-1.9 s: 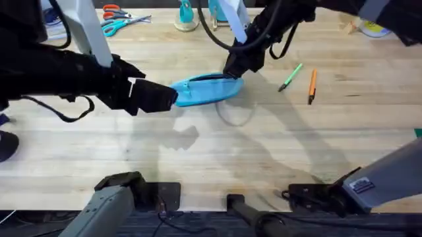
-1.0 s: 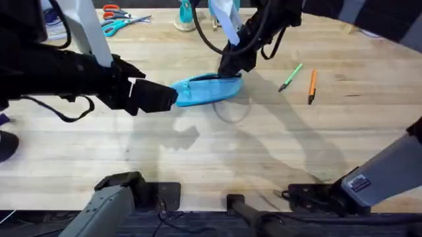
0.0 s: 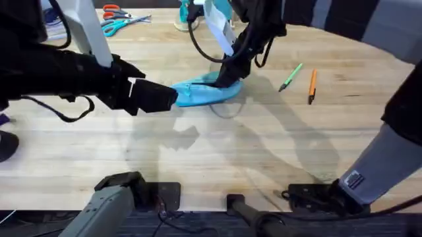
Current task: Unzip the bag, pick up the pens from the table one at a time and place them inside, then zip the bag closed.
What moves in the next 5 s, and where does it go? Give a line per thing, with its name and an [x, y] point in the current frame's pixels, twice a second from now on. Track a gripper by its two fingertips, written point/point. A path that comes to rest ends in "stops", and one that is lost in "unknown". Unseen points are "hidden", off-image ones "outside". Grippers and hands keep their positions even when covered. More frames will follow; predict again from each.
robot's right gripper: [217, 84]/[218, 82] [215, 96]/[220, 74] [215, 95]/[220, 73] [230, 63]/[242, 41] [248, 44]/[273, 42] [259, 47]/[287, 53] [278, 54]/[310, 63] [294, 56]/[327, 68] [289, 47]/[318, 61] [291, 54]/[317, 68] [282, 68]/[305, 82]

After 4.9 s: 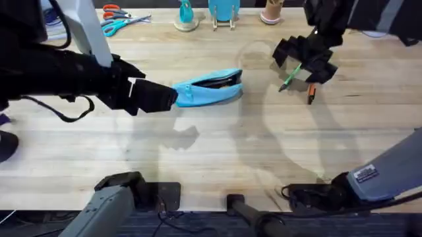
green pen: [291, 78] [291, 78] [292, 78] [279, 73] [278, 43] [250, 46] [232, 60] [225, 68] [222, 75] [217, 84] [214, 86]
robot's right gripper: [283, 65]/[307, 79] [292, 74]/[301, 80] [297, 76]/[297, 76] [279, 72]/[280, 72] [283, 31]/[283, 31] [249, 42]/[249, 42] [229, 63]/[229, 63] [223, 71]/[223, 71] [221, 78]/[221, 77] [219, 85]/[219, 85] [216, 88]/[214, 81]

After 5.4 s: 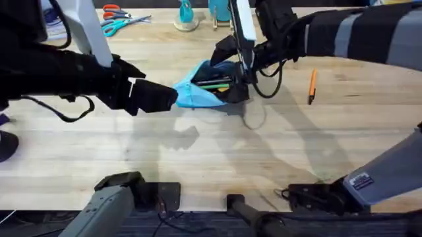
orange pen: [313, 87] [313, 87] [313, 87] [313, 87] [313, 87] [313, 87] [313, 87] [313, 87] [313, 87] [313, 87] [305, 82]
robot's right gripper: [216, 95]/[211, 66] [229, 60]/[239, 36] [267, 29]/[284, 41] [294, 34]/[319, 49] [316, 61]/[348, 74] [327, 53]/[362, 69] [329, 53]/[364, 69] [315, 63]/[346, 76] [304, 69]/[332, 81] [299, 69]/[323, 80] [312, 75]/[312, 76]

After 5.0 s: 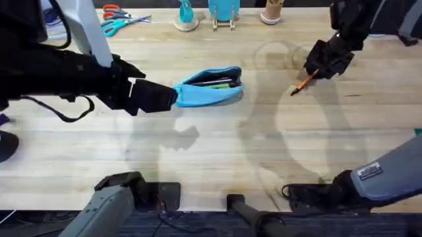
orange pen: [305, 82] [304, 90] [300, 68] [268, 56] [249, 51] [231, 61] [221, 78] [217, 87] stops
robot's right gripper: [312, 75]/[312, 76] [311, 79]/[312, 79] [311, 53]/[311, 53] [267, 32]/[267, 32] [246, 33]/[246, 33] [222, 52]/[222, 51] [213, 74]/[213, 74] [205, 91]/[205, 88] [209, 103]/[199, 74] [208, 77]/[210, 53] [213, 51]/[228, 29]

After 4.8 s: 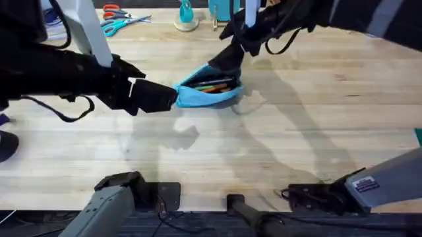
robot's left gripper: [146, 76]/[174, 92] [145, 71]/[174, 88] [139, 67]/[163, 96] [139, 69]/[154, 104] [138, 76]/[147, 107] [138, 81]/[144, 109] stops
robot's right gripper: [209, 60]/[220, 37] [222, 42]/[242, 19] [222, 49]/[242, 25] [225, 44]/[248, 18] [223, 46]/[245, 19] [221, 42]/[246, 23] [198, 52]/[227, 39] [181, 59]/[215, 57] [182, 62]/[217, 64] [182, 84]/[214, 84] [176, 95]/[210, 92]

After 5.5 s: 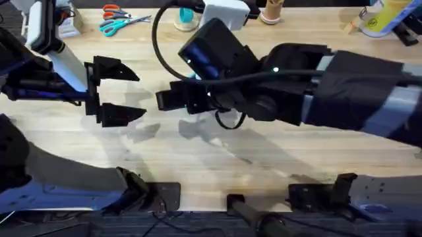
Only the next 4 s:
robot's right gripper: [171, 100]/[204, 96] [166, 98]/[199, 94] [158, 94]/[190, 91] [157, 93]/[186, 90] [169, 91]/[184, 91] [174, 95]/[182, 95] [180, 96]/[180, 96] [178, 91]/[178, 91] [177, 81]/[177, 81]

